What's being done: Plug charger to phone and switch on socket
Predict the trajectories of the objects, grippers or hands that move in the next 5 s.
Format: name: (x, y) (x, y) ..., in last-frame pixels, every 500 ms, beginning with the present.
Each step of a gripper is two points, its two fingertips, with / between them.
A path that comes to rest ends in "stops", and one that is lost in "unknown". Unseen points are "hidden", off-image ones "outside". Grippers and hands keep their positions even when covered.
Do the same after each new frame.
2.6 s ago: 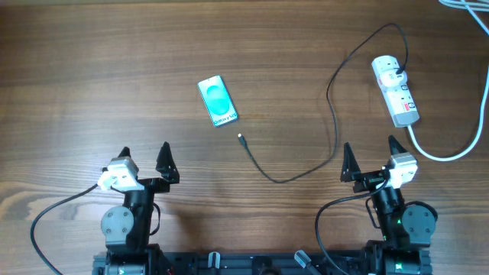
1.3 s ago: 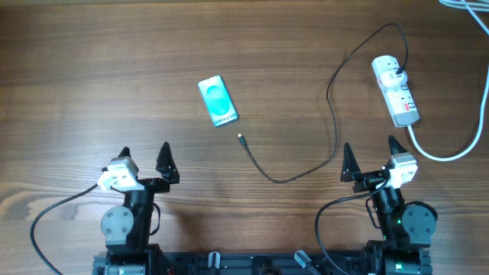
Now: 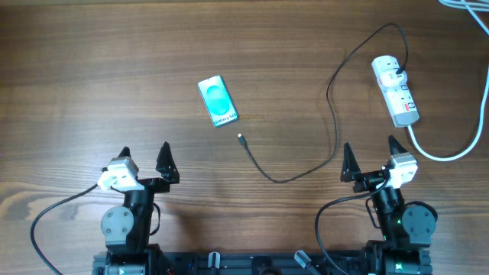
robot's left gripper: (128, 148)/(165, 143) (128, 148)/(165, 143) (128, 148)/(165, 143) (128, 148)/(165, 143) (128, 148)/(165, 143) (118, 147)/(156, 140) (126, 105)/(164, 91) (182, 102)/(190, 100) (197, 119)/(197, 119) (199, 127)/(201, 126) (188, 123)/(206, 114)

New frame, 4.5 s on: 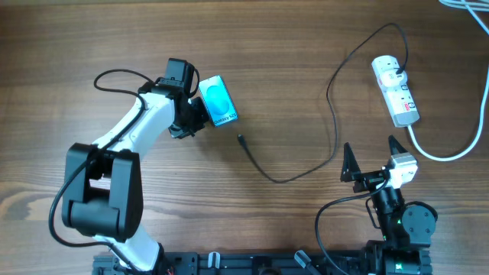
smartphone with blue screen: (218, 101) (218, 101) (218, 101) (218, 101) (218, 101) (218, 101) (220, 116) (221, 124) stops
robot's left gripper: (199, 127)/(201, 126) (187, 123)/(209, 112) (203, 117)/(235, 107) (191, 71)/(226, 59) (200, 100)/(232, 91) (202, 101)/(233, 93) (207, 115)/(229, 112) (206, 121)/(239, 117) (205, 124)/(238, 121) stops

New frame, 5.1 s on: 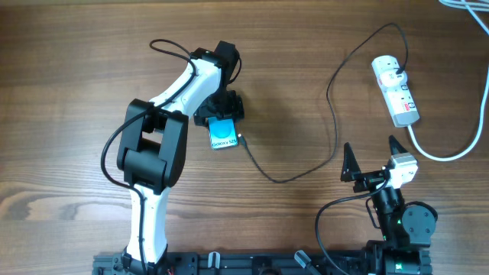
robot's left gripper: (208, 125)/(236, 121) (209, 119)/(231, 114) (210, 117)/(230, 109) (210, 117)/(231, 110) (209, 117)/(231, 110) (209, 117)/(231, 110) (217, 119)/(237, 111) (216, 119)/(237, 111) (214, 119)/(239, 111) stops
robot's right gripper: (347, 144)/(388, 137) (347, 144)/(388, 137) (346, 144)/(387, 136) (337, 110)/(371, 98) (314, 88)/(331, 95) (246, 117)/(266, 114) (213, 130)/(226, 127) (215, 128)/(226, 127) (222, 128)/(229, 128) stops

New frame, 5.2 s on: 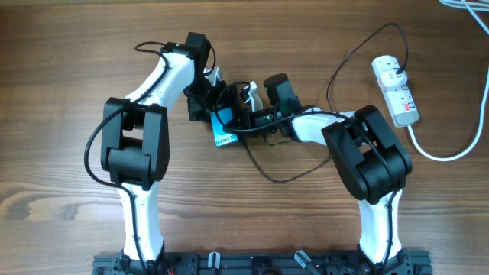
smartphone with blue screen: (222, 121) (210, 105) (222, 120) (250, 103) (270, 114) (270, 115) (266, 111) (241, 84) (223, 66) (220, 67) (218, 62)
robot's left gripper: (211, 120)/(240, 111) (193, 92)/(217, 77) (177, 90)/(199, 71) (160, 111)/(188, 93) (162, 115)/(189, 97) (162, 114)/(189, 96) (162, 114)/(189, 96) (196, 68)/(195, 55) (220, 65)/(218, 58) (219, 61)/(218, 54) (226, 62)/(225, 57)
robot's right gripper: (225, 130)/(225, 130) (223, 106)/(223, 106) (231, 121)/(232, 122) (258, 106)/(259, 106) (274, 122)/(276, 121) (271, 127)/(278, 124) (271, 122)/(272, 122) (242, 75)/(243, 75) (226, 74)/(226, 74) (222, 76)/(223, 76) (220, 70)/(221, 70)

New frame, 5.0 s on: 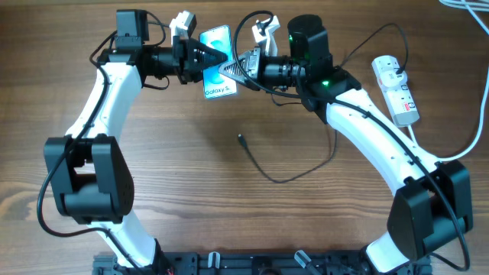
smartphone with blue screen: (218, 62) (219, 63) (228, 120) (255, 153) (279, 159) (282, 165) (284, 164) (284, 163) (282, 166) (279, 176) (281, 172)
robot's left gripper: (226, 62)/(225, 57) (225, 61)/(225, 60) (232, 120)/(233, 119) (258, 150)/(259, 149) (285, 157)/(286, 156) (289, 164)/(289, 163) (289, 164)/(289, 163) (288, 165)/(289, 163) (287, 167)/(287, 165) (278, 175)/(279, 174) (281, 172)/(282, 171)
robot's right gripper: (220, 70)/(221, 70) (217, 68)/(235, 79) (292, 103)/(327, 111) (297, 88)/(335, 89) stops

